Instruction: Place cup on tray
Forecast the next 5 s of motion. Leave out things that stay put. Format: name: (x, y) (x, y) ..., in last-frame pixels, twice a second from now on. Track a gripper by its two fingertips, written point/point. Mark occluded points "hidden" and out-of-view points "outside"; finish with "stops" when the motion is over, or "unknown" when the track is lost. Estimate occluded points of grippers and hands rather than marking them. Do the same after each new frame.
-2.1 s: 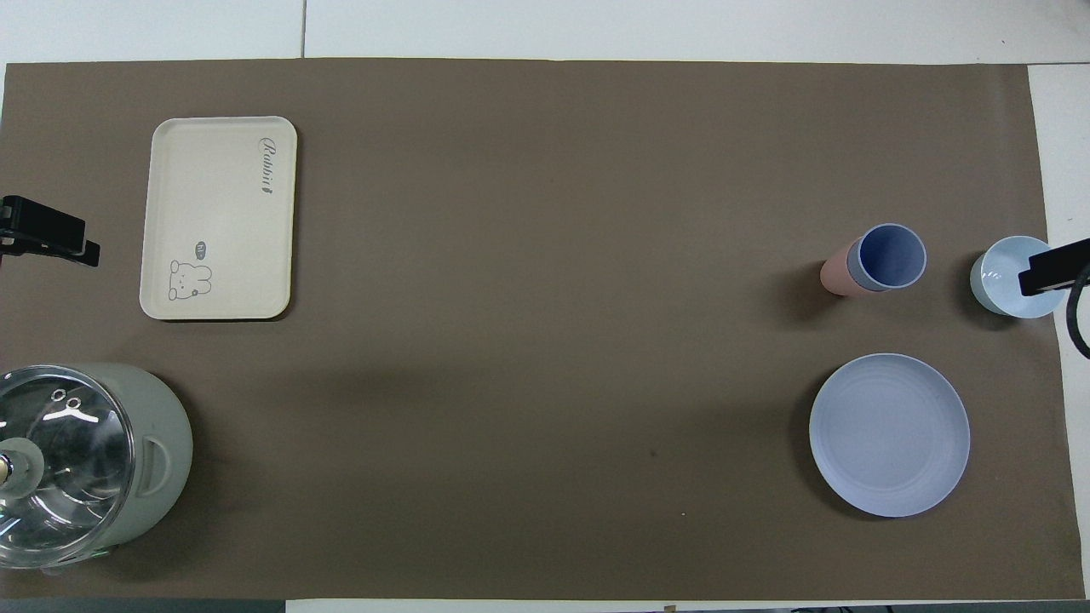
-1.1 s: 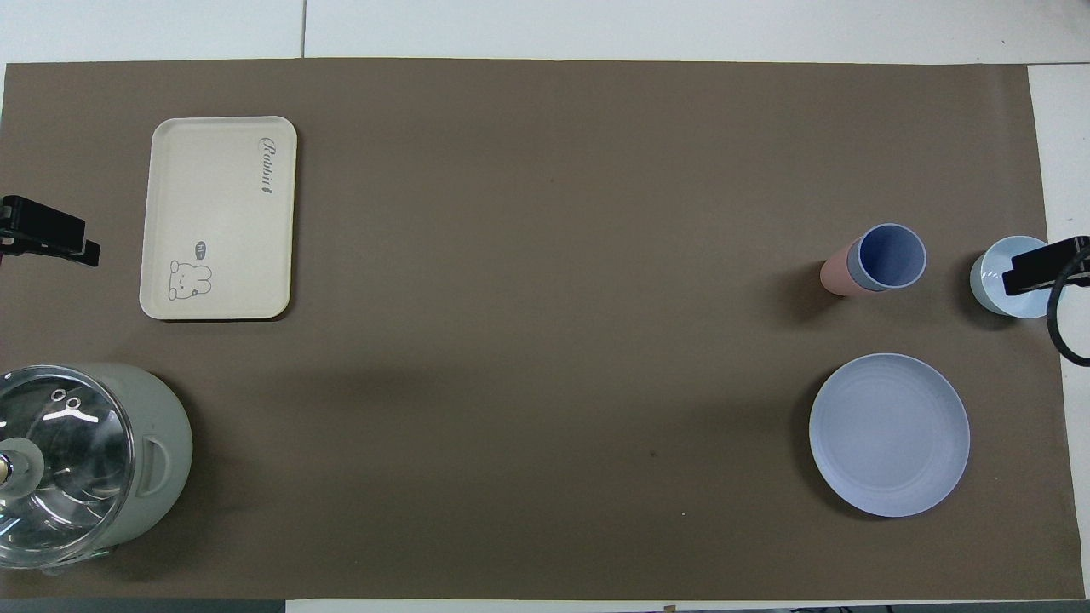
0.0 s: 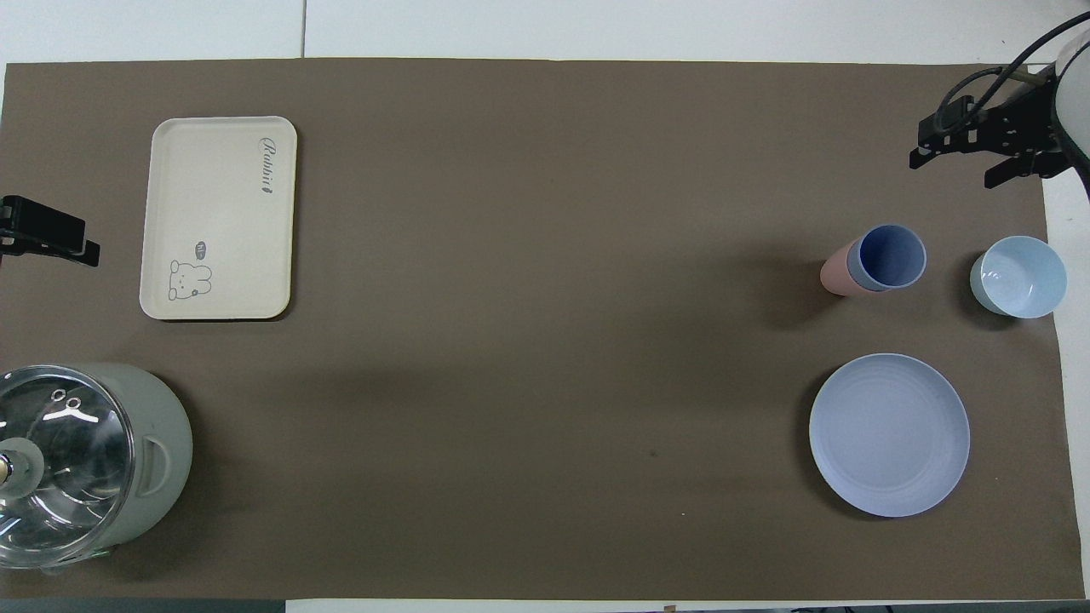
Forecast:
blue cup: (877, 261) (877, 261) (877, 261) (877, 261) (877, 261) (876, 263) (874, 260) (869, 241) (753, 220) (590, 214) (472, 235)
pink cup: (862, 267) (862, 267) (862, 267) (862, 267) (862, 267) (861, 269) (856, 265) (843, 250) (735, 237) (585, 235) (477, 252)
robot's left gripper: (86, 255)/outside (86, 255)/outside (86, 255)/outside (86, 255)/outside (86, 255)/outside (86, 255)/outside (87, 255)/outside (84, 254)/outside (99, 233)/(10, 252) (154, 218)/(72, 247) (259, 191)/(188, 236)
robot's right gripper: (985, 178)/(914, 161) (945, 194)/(890, 162) (924, 233)/(880, 192) (899, 265)/(858, 221) (887, 282)/(847, 236) (874, 294)/(836, 245) (857, 292)/(829, 251) (843, 280)/(818, 232) (732, 270)/(709, 219) (565, 264)/(556, 210) (469, 291)/(468, 235)

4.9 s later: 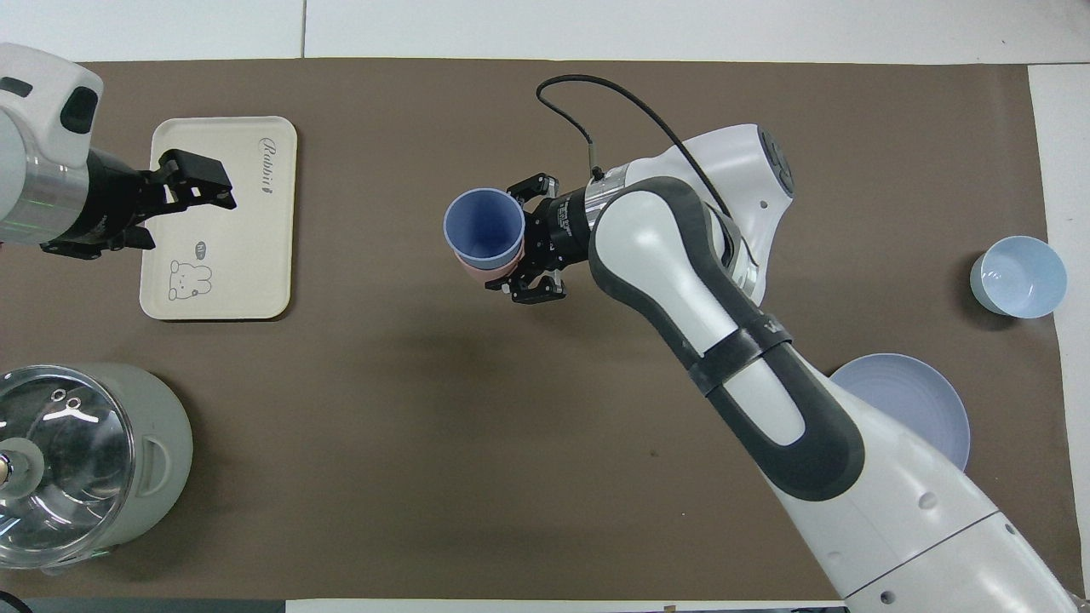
blue cup: (485, 230) (437, 249) (423, 253) (424, 252) (423, 247) (328, 200) (169, 191) (182, 206) (198, 213) stops
pink cup: (489, 249) (445, 260) (432, 263) (433, 262) (434, 261) (448, 250) (592, 219) (769, 229) (879, 255) (879, 258) (869, 257)
robot's left gripper: (223, 198)/(148, 236) (371, 211)/(303, 255) (404, 233)/(336, 274) (401, 257)/(376, 274) (390, 263)/(387, 264) (288, 222)/(285, 225) (117, 210)/(115, 212) (148, 217)/(146, 219) (165, 227)/(163, 229) (171, 208)/(145, 231) (141, 197)/(72, 217)
robot's right gripper: (488, 284)/(485, 229) (428, 303)/(432, 246) (431, 298)/(435, 242) (431, 298)/(435, 241) (431, 297)/(436, 241) (444, 289)/(449, 233) (586, 257)/(580, 201) (762, 263)/(746, 210) (876, 285)/(854, 235) (875, 289)/(849, 243) (865, 287)/(838, 244)

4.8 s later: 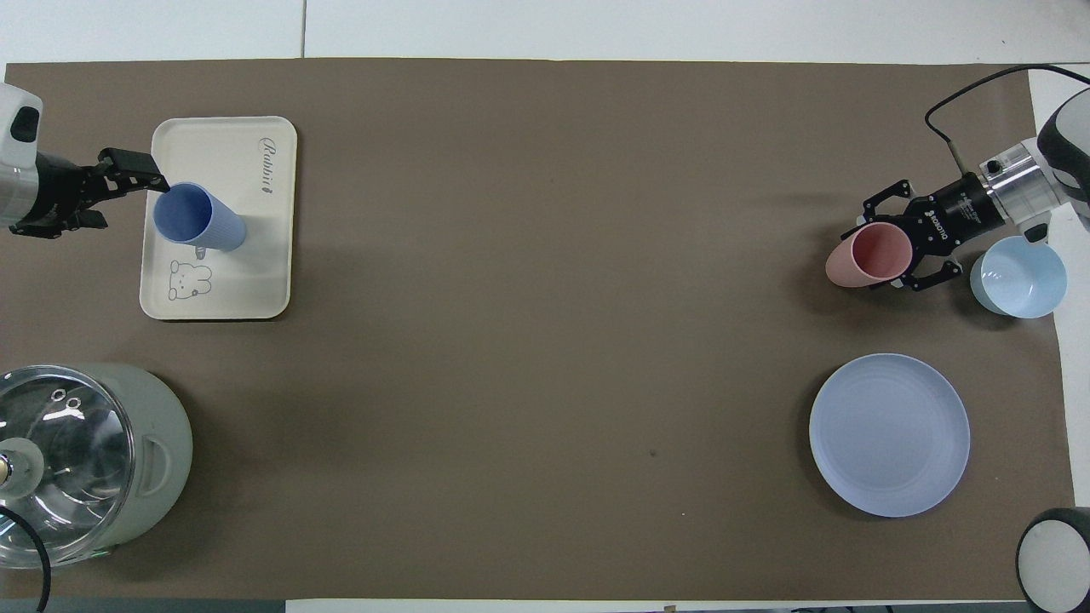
robot's left gripper: (157, 183)/(99, 217) (133, 237)/(53, 242) (92, 256)/(1, 255) (91, 260)/outside (87, 248)/outside stops
robot's right gripper: (867, 285)/(841, 241) (866, 287)/(840, 244) (875, 288)/(843, 235) (908, 282)/(874, 231) (984, 255)/(938, 209) (1037, 233)/(966, 195) outside/(1015, 210) outside/(1033, 249) outside/(1016, 284) outside/(1020, 278) (1088, 310)/(995, 298)

